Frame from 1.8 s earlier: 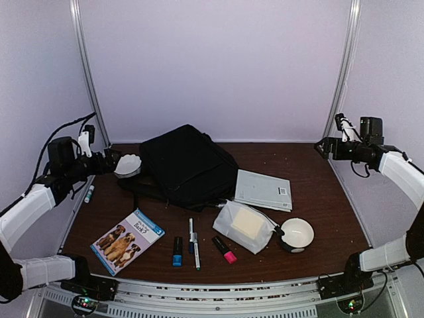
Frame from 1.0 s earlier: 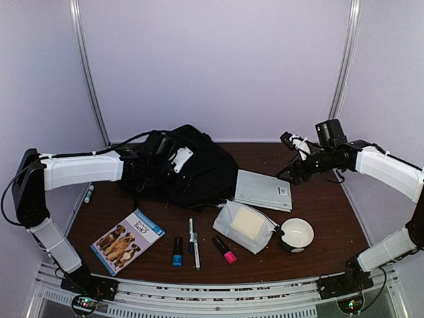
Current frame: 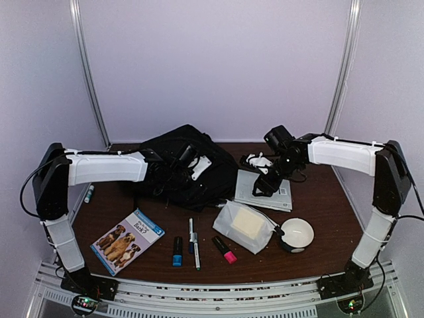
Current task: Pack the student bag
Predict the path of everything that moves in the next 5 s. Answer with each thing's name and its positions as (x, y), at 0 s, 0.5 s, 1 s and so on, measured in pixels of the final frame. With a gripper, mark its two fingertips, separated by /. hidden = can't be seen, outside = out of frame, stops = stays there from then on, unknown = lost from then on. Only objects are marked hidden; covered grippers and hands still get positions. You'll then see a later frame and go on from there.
pale grey wrapped notebook: (263, 190) (263, 190) (263, 190) (263, 190) (263, 190) (262, 187) (263, 184) (269, 174) (264, 181) (265, 182) (267, 178)
robot's left gripper: (193, 182)/(205, 194) (216, 173)/(228, 182) (231, 184)/(243, 185) (232, 188)/(245, 187) (237, 192)/(246, 190) (239, 187)/(247, 185) (244, 180)/(247, 178) (252, 164)/(254, 164) (247, 171)/(249, 172) (248, 169)/(250, 171) (251, 164)/(252, 166)
robot's right gripper: (255, 194)/(262, 182) (266, 182)/(282, 173) (274, 189)/(291, 188) (274, 192)/(291, 194) (272, 191)/(289, 195) (272, 190)/(288, 194) (273, 189)/(288, 194) (288, 169)/(301, 172) (294, 172)/(298, 167) (281, 172)/(281, 161) (276, 163)/(276, 156)

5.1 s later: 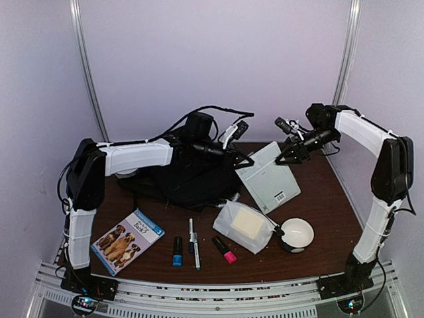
pale grey wrapped notebook: (268, 178) (264, 164) (258, 145) (251, 126) (251, 122) (251, 107) (251, 94) (267, 117) (284, 151) (285, 154) (286, 155)
robot's left gripper: (252, 161)/(253, 163) (230, 128)/(239, 136) (214, 126)/(222, 127) (234, 126)/(235, 125) (237, 130)/(237, 129) (234, 109)/(235, 107) (238, 101)/(237, 99) (226, 126)/(231, 120) (210, 162)/(221, 169) (216, 182)/(225, 192) (217, 187)/(219, 190)
robot's right gripper: (277, 162)/(275, 157) (273, 140)/(274, 139) (272, 93)/(272, 95) (270, 100)/(269, 102) (272, 102)/(274, 108) (270, 115)/(271, 123) (264, 108)/(262, 111) (275, 128)/(276, 130) (295, 164)/(297, 165) stops

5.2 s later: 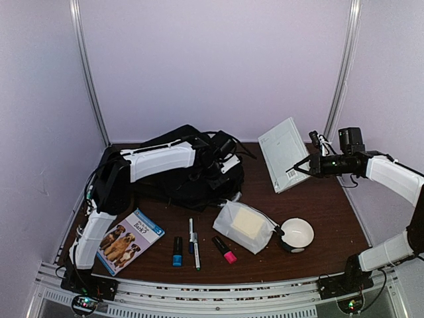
pale grey wrapped notebook: (286, 155) (278, 155) (260, 167) (245, 172) (235, 172) (231, 172) (234, 175) (234, 178) (233, 178) (228, 175) (222, 169)
black backpack: (187, 168) (193, 162) (195, 161) (202, 164) (209, 167) (209, 169) stops
robot's left gripper: (219, 182)/(219, 182) (216, 143)/(216, 143) (218, 137)/(218, 137) (223, 140)/(223, 140) (231, 143)/(231, 143) (231, 144)/(231, 144) (232, 144)/(232, 144) (230, 140)/(230, 140) (231, 140)/(231, 140) (234, 141)/(234, 141) (234, 137)/(234, 137)
robot's right gripper: (295, 167)/(297, 167) (287, 163)/(289, 165) (270, 169)/(271, 173) (254, 180)/(256, 184) (241, 168)/(243, 172) (237, 167)/(241, 180) (255, 158)/(268, 164) (265, 173)/(269, 165) (260, 187)/(261, 176) (255, 187)/(256, 177) (244, 173)/(247, 164)

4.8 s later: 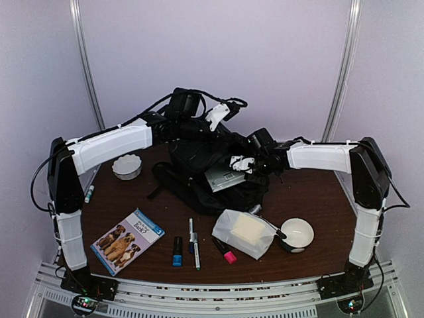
dog picture book: (127, 242) (127, 242) (127, 242) (127, 242) (127, 242) (127, 242) (127, 242) (127, 242) (136, 241) (144, 240) (144, 240)
robot's left gripper: (234, 138)/(234, 138) (233, 136)/(233, 136) (232, 133)/(232, 133) (228, 155)/(233, 160) (185, 164)/(199, 176) (129, 181)/(148, 183) (103, 214)/(120, 208) (104, 228)/(119, 220) (119, 229)/(131, 221) (123, 233)/(133, 227) (119, 237)/(130, 230)
robot's right gripper: (248, 178)/(249, 170) (243, 172)/(248, 162) (251, 181)/(256, 169) (257, 202)/(261, 190) (249, 193)/(253, 182) (210, 201)/(214, 192) (168, 234)/(174, 222) (155, 252)/(161, 230) (156, 241)/(166, 223) (173, 219)/(185, 204) (166, 233)/(172, 219)

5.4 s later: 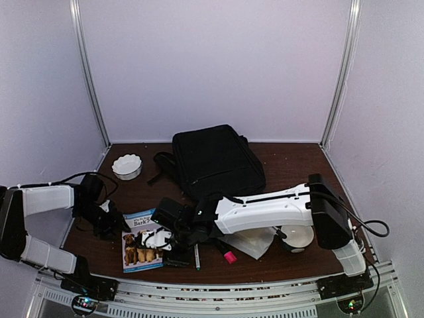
dog picture book: (144, 240) (152, 238) (155, 238) (158, 237) (161, 235) (163, 233) (164, 232) (164, 232) (166, 232) (167, 232) (168, 226)
black highlighter with blue cap: (178, 252) (178, 252) (180, 252) (183, 252) (186, 252) (190, 251) (193, 251) (195, 250) (197, 250) (199, 250) (201, 249)
white marker with blue cap: (191, 236) (191, 236) (194, 236) (196, 236) (197, 236) (198, 236) (198, 236) (199, 236) (200, 236) stops
white marker with green end: (197, 251) (197, 251) (199, 251) (201, 250) (203, 251) (204, 251) (205, 251) (206, 251) (208, 250) (209, 250) (212, 249)
robot's left gripper: (120, 238)/(130, 231) (133, 230)/(142, 222) (137, 231)/(146, 223) (135, 239)/(145, 230) (139, 239)/(148, 232) (141, 240)/(149, 234) (143, 240)/(151, 233) (143, 240)/(151, 233) (143, 240)/(151, 233) (138, 238)/(147, 230) (143, 233)/(149, 226)
robot's right gripper: (166, 263)/(167, 248) (160, 257)/(161, 246) (167, 254)/(169, 244) (180, 228)/(190, 220) (171, 226)/(182, 224) (170, 218)/(176, 219) (168, 215)/(176, 217) (161, 208)/(169, 214) (167, 214)/(174, 218) (170, 214)/(171, 214) (172, 205)/(172, 205)

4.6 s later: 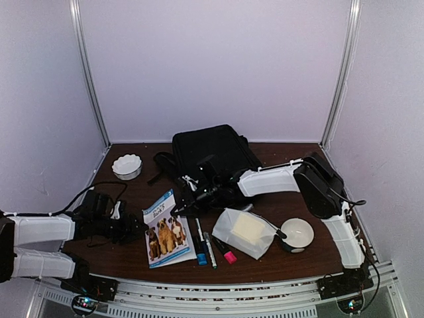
dog picture book: (168, 232) (169, 224) (169, 214) (161, 186) (177, 159) (194, 138) (202, 133) (203, 136) (203, 142) (251, 124) (288, 111)
robot's left gripper: (139, 236)/(148, 229) (145, 233)/(151, 226) (156, 227)/(158, 224) (145, 193)/(145, 193) (157, 159)/(157, 159) (173, 138)/(173, 138) (179, 135)/(179, 135) (180, 138)/(180, 138) (179, 143)/(180, 142) (182, 151)/(191, 151) (219, 182)/(228, 195)
robot's right gripper: (173, 213)/(173, 213) (172, 204)/(172, 204) (174, 200)/(174, 200) (181, 194)/(186, 197) (211, 134)/(216, 139) (211, 149)/(218, 155) (213, 139)/(210, 146) (216, 143)/(216, 150) (218, 153)/(218, 153) (259, 138)/(259, 138) (305, 128)/(305, 129)

